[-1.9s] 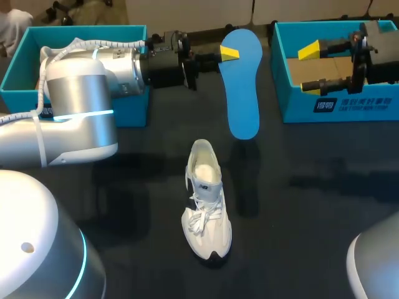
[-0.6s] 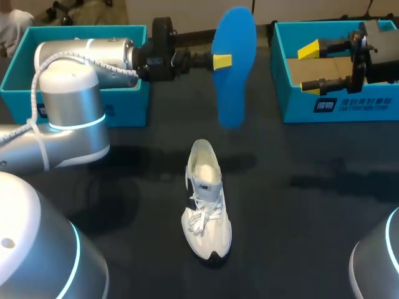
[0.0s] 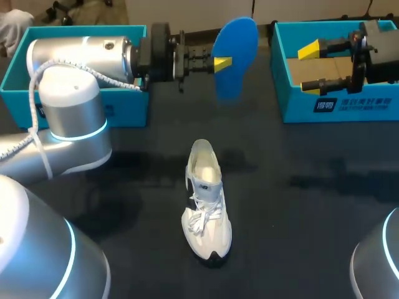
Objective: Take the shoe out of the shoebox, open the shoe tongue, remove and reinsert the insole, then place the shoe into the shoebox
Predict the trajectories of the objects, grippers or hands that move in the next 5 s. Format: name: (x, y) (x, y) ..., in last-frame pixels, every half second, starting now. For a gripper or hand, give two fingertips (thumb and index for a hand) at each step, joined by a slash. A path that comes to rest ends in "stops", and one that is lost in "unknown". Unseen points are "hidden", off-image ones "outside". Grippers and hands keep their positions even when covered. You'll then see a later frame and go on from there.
black and blue insole: (234, 57) (230, 63) (231, 65) (231, 68) (233, 69) (241, 67) (249, 64) (254, 63) (255, 63) (256, 61) (257, 51)
robot's left gripper: (231, 57)/(231, 59) (227, 64)/(227, 67) (225, 69)/(225, 71) (224, 70)/(224, 72) (232, 77)/(232, 79) (242, 70)/(242, 72) (248, 70)/(248, 71) (251, 69)/(251, 70) (252, 71)/(252, 73) (246, 58)/(242, 80) (213, 55)/(211, 89)
robot's right gripper: (298, 58)/(301, 86) (298, 58)/(301, 86) (298, 58)/(301, 87) (299, 58)/(301, 87) (284, 62)/(288, 89) (268, 71)/(270, 86) (261, 70)/(263, 79) (258, 73)/(258, 77) (258, 76)/(258, 78) (261, 72)/(261, 73) (260, 66)/(261, 66)

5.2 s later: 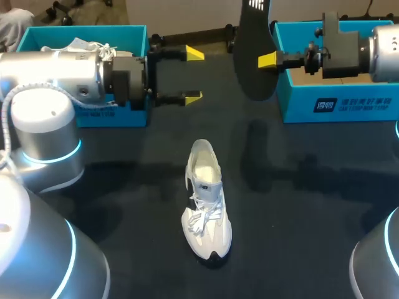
black and blue insole: (255, 47) (253, 47) (253, 47) (242, 48) (228, 54) (227, 55) (219, 75) (212, 85) (211, 89) (209, 95) (208, 97)
robot's left gripper: (202, 59)/(200, 93) (198, 59)/(196, 93) (196, 59)/(195, 95) (188, 72)/(184, 111) (179, 97)/(173, 134) (170, 117)/(164, 152) (168, 126)/(161, 159) (170, 133)/(163, 166) (174, 133)/(166, 166) (176, 135)/(170, 168) (178, 136)/(172, 168)
robot's right gripper: (259, 64)/(259, 64) (257, 64)/(257, 64) (258, 62)/(258, 63) (244, 71)/(244, 71) (231, 77)/(232, 77) (231, 82)/(231, 81) (222, 106)/(223, 105) (215, 116)/(216, 115) (215, 117)/(215, 117) (212, 125)/(213, 125) (212, 126)/(212, 125)

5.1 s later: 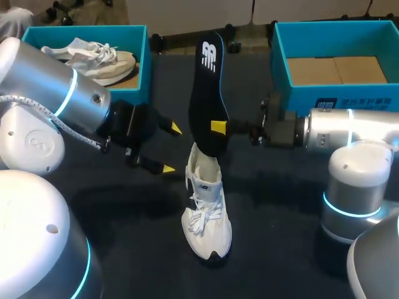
black and blue insole: (208, 97) (206, 99) (204, 102) (202, 108) (201, 114) (201, 117) (202, 120) (202, 125) (202, 131) (203, 140) (204, 144)
robot's right gripper: (212, 126)/(212, 125) (213, 127)/(214, 127) (209, 126)/(210, 126) (206, 131)/(206, 131) (202, 141)/(203, 141) (203, 140)/(203, 140) (205, 145)/(205, 145) (204, 149)/(204, 148) (203, 155)/(204, 155) (204, 163)/(204, 163) (205, 166)/(205, 166)

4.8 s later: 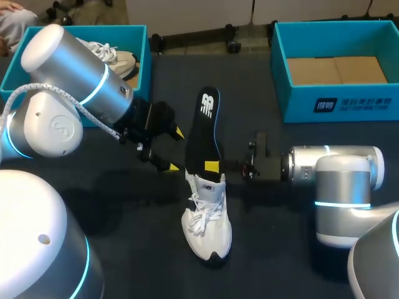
black and blue insole: (204, 145) (203, 142) (203, 143) (202, 141) (203, 146) (205, 156) (204, 158) (203, 156) (204, 163) (205, 165) (205, 166)
hand on the right: (3, 13)/(16, 11) (3, 13)/(16, 11) (3, 13)/(16, 11) (3, 13)/(16, 11) (7, 11)/(19, 9) (10, 13)/(24, 13) (10, 15)/(25, 17) stops
robot's right gripper: (205, 167)/(205, 167) (205, 165)/(206, 163) (204, 160)/(206, 157) (201, 153)/(202, 151) (202, 158)/(203, 158) (205, 171)/(205, 171) (202, 170)/(204, 168) (198, 156)/(198, 155) (200, 164)/(200, 164) (202, 167)/(202, 167) (201, 163)/(202, 160)

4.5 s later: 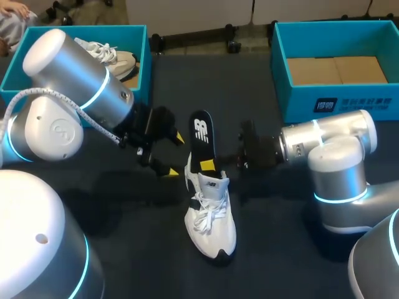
black and blue insole: (205, 165) (205, 166) (204, 167) (204, 169) (203, 170) (203, 175) (204, 181) (205, 181) (204, 184) (206, 187) (207, 189)
hand on the left: outside outside outside outside outside outside outside (153, 92)/(164, 113) (158, 109)/(168, 122) (162, 97)/(172, 116) (163, 94)/(174, 118)
hand on the right: (9, 16)/(25, 19) (9, 16)/(25, 19) (9, 16)/(25, 19) (10, 21)/(23, 25) (10, 31)/(17, 41) (43, 26)/(51, 37) (84, 16)/(95, 27) (156, 90)/(170, 103) (167, 108)/(180, 122) (169, 101)/(180, 115) (170, 89)/(180, 103)
robot's right gripper: (202, 167)/(202, 167) (201, 163)/(202, 160) (202, 163)/(202, 163) (202, 170)/(202, 170) (201, 164)/(202, 162) (200, 157)/(200, 157) (201, 170)/(202, 170) (201, 159)/(203, 157) (200, 159)/(201, 158) (202, 166)/(202, 166) (199, 161)/(202, 157)

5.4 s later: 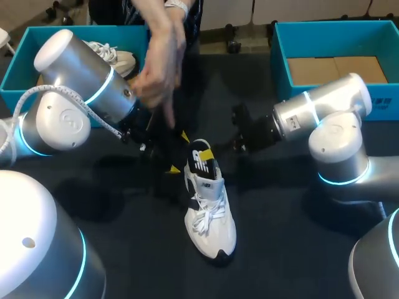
black and blue insole: (207, 190) (209, 190) (210, 191) (212, 192) (213, 193) stops
hand on the left: (162, 103)/(172, 128) (158, 135)/(169, 155) (154, 167)/(167, 182) (152, 186)/(165, 199) outside outside outside outside outside outside outside
hand on the right: (167, 73)/(178, 87) (166, 85)/(180, 103) (166, 96)/(181, 118) (172, 93)/(188, 117) (187, 69)/(202, 90) (203, 44)/(217, 63) outside outside outside outside outside
robot's left gripper: (186, 144)/(178, 171) (186, 144)/(178, 171) (186, 144)/(178, 171) (186, 144)/(178, 171) (186, 144)/(178, 171) (186, 144)/(178, 171) (186, 150)/(180, 177) (178, 150)/(171, 178) (168, 146)/(158, 175) (144, 131)/(132, 159) (128, 119)/(116, 148)
robot's right gripper: (201, 158)/(201, 157) (204, 169)/(204, 169) (200, 166)/(204, 162) (198, 156)/(208, 148) (199, 151)/(212, 145) (202, 145)/(216, 139) (210, 142)/(218, 140) (213, 142)/(213, 142) (212, 145)/(212, 145) (212, 146)/(212, 146) (213, 157)/(213, 157)

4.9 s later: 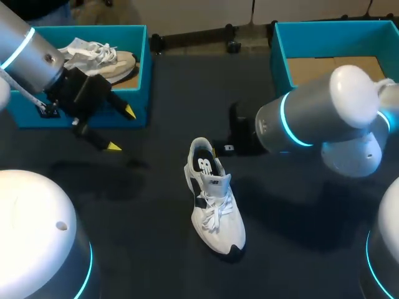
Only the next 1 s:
robot's left gripper: (131, 120)/(119, 149) (119, 110)/(107, 140) (120, 109)/(107, 138)
robot's right gripper: (214, 155)/(214, 155) (207, 159)/(207, 159) (207, 159)/(207, 159)

